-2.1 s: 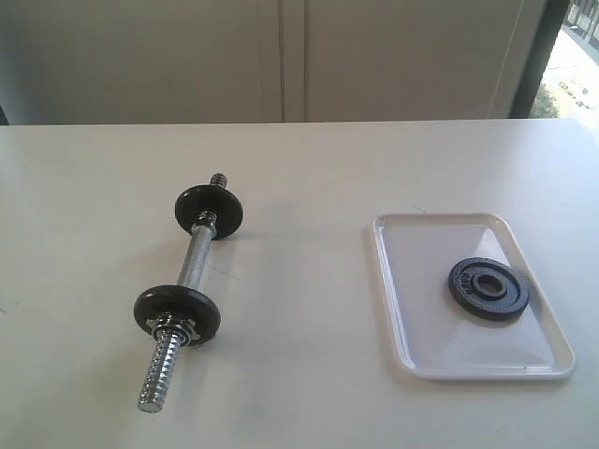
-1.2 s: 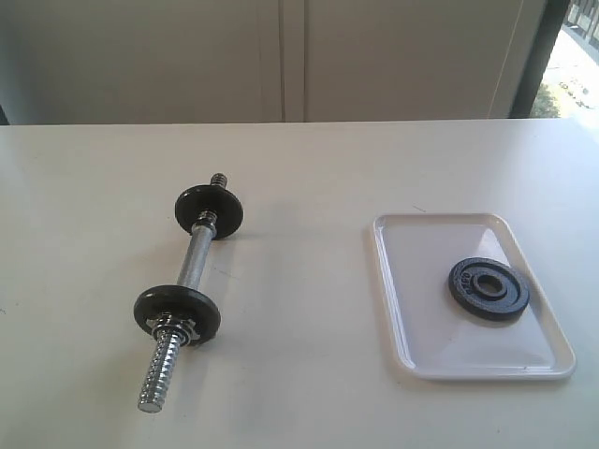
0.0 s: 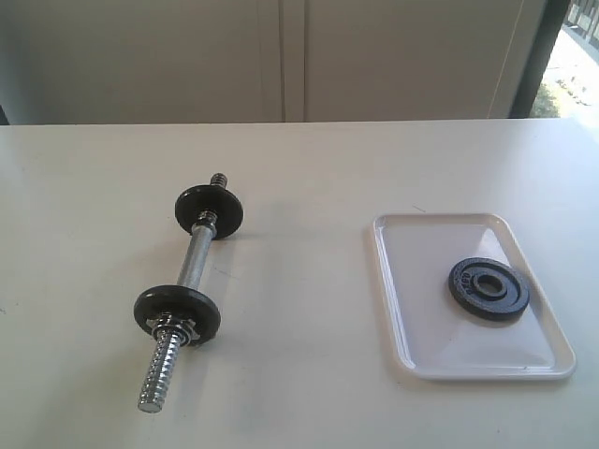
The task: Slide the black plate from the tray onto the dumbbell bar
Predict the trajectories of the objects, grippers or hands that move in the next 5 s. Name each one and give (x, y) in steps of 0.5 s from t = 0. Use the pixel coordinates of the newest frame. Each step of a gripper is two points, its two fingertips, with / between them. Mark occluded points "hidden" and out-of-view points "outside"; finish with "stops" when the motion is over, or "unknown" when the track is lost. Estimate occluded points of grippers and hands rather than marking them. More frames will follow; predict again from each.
robot's left gripper: outside outside outside outside outside (128, 174)/(132, 174) (174, 234)/(224, 231) (181, 257)/(230, 255) (188, 255)/(235, 253) (192, 252)/(235, 250) (195, 257)/(237, 254)

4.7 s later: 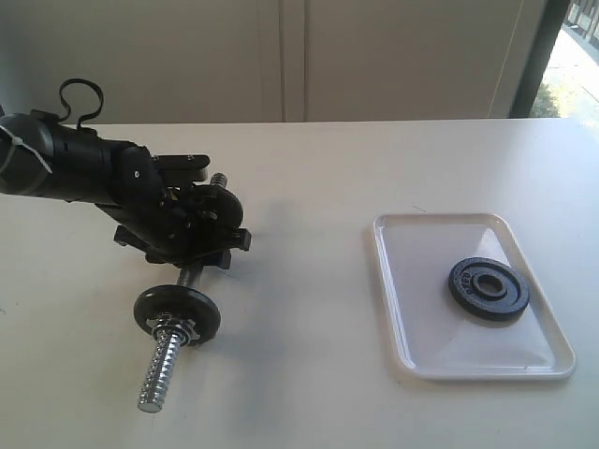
dumbbell bar with weights: (187, 281) (187, 281) (185, 297) (184, 313) (188, 319) stops
robot's left gripper: (192, 264)/(234, 261) (202, 256)/(230, 254) (201, 260)/(226, 259) (207, 283)/(232, 285) (218, 286)/(244, 291) (212, 285)/(237, 292) stops
robot's right gripper: outside outside outside outside outside outside outside outside (514, 226)/(514, 226) (461, 268)/(516, 239) (453, 284)/(512, 244)

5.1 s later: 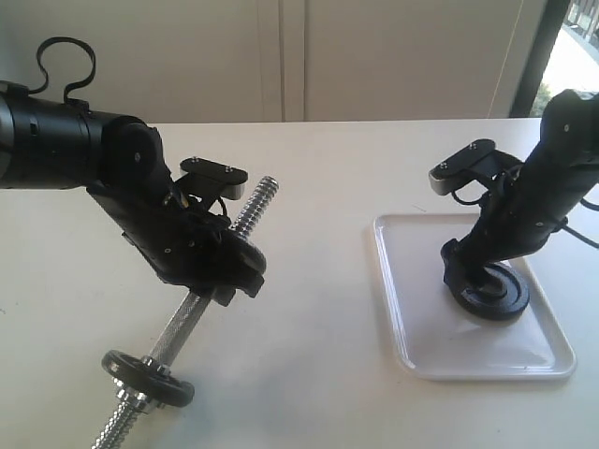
dumbbell bar with weights: (186, 321) (186, 321) (186, 321) (186, 321) (186, 321) (186, 321) (186, 321) (188, 323) (189, 324) (196, 330) (204, 337)
black weight plate: (489, 289) (489, 289) (489, 289) (487, 290) (486, 290) (486, 291) (486, 292) (437, 256) (388, 220) (371, 208) (362, 202)
robot's left gripper: (210, 285)/(236, 293) (210, 285)/(236, 293) (210, 285)/(236, 293) (210, 285)/(236, 293) (210, 285)/(236, 293) (210, 285)/(236, 293) (210, 285)/(236, 293) (210, 285)/(235, 293) (213, 286)/(238, 295) (234, 299)/(257, 313) (241, 305)/(263, 320)
robot's right gripper: (453, 287)/(512, 248) (455, 282)/(529, 258) (453, 294)/(529, 275) (449, 305)/(525, 291) (445, 302)/(520, 290) (447, 308)/(519, 297) (450, 307)/(520, 295) (412, 265)/(481, 263) (350, 211)/(407, 228) (330, 187)/(383, 219) (323, 174)/(373, 210)

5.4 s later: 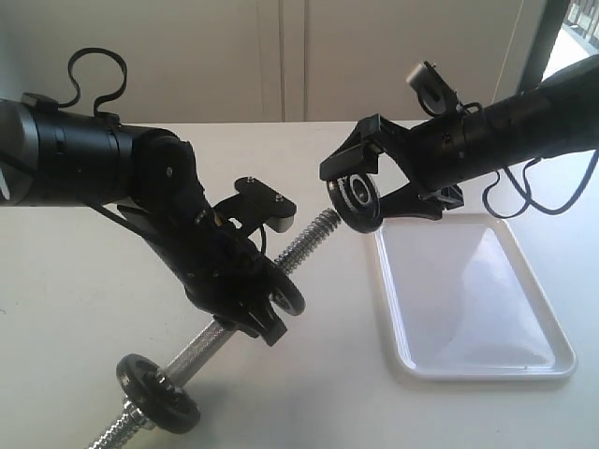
black weight plate: (355, 196) (348, 209) (344, 215) (344, 215) (345, 217) (345, 218) (345, 219) (331, 229) (323, 229) (322, 230) (318, 228)
robot's right gripper: (322, 174)/(372, 209) (312, 191)/(361, 228) (306, 193)/(355, 230) (304, 191)/(352, 229) (308, 188)/(353, 229) (308, 191)/(353, 232) (310, 192)/(355, 233) (294, 204)/(340, 248) (283, 206)/(331, 249) (282, 205)/(330, 249) (279, 203)/(327, 248)

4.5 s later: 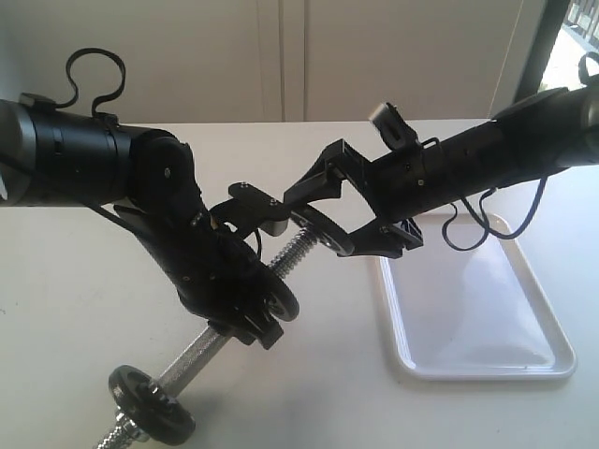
dumbbell bar with weights: (207, 347) (206, 347) (212, 342) (214, 340) (214, 340) (214, 340) (214, 340) (214, 341) (216, 339) (242, 325) (272, 305)
black weight plate: (322, 230) (318, 228) (306, 234) (301, 235) (302, 234) (302, 234) (282, 260) (281, 265) (282, 263) (288, 240) (291, 210)
robot's left gripper: (241, 318)/(263, 334) (240, 318)/(263, 333) (241, 314)/(265, 328) (247, 305)/(270, 319) (246, 305)/(270, 319) (246, 305)/(270, 319) (246, 305)/(270, 319) (246, 306)/(270, 320) (247, 305)/(270, 319) (275, 287)/(301, 295) (287, 261)/(314, 258)
robot's right gripper: (282, 205)/(330, 249) (279, 203)/(327, 248) (269, 206)/(317, 253) (261, 210)/(308, 259) (260, 211)/(307, 252) (260, 211)/(307, 252) (259, 211)/(310, 253) (299, 180)/(339, 229) (360, 134)/(380, 166) (405, 117)/(406, 117) (414, 155)/(414, 155)

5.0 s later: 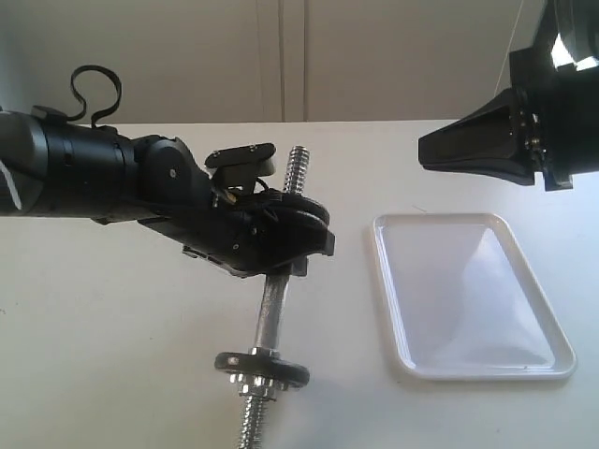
dumbbell bar with weights: (272, 305) (276, 307) (279, 308) (279, 309) (279, 310) (279, 309) (279, 307) (279, 305) (284, 302) stops
black weight plate: (291, 210) (288, 214) (286, 218) (285, 224) (284, 227) (282, 227) (279, 226) (279, 225) (286, 224) (294, 224) (292, 224)
robot's left gripper: (287, 261)/(314, 258) (289, 274)/(314, 265) (289, 262)/(314, 253) (289, 270)/(313, 260) (289, 269)/(312, 258) (289, 268)/(312, 257) (284, 267)/(307, 255) (284, 266)/(307, 255) (282, 262)/(314, 247) (282, 250)/(314, 234) (272, 263)/(314, 241)

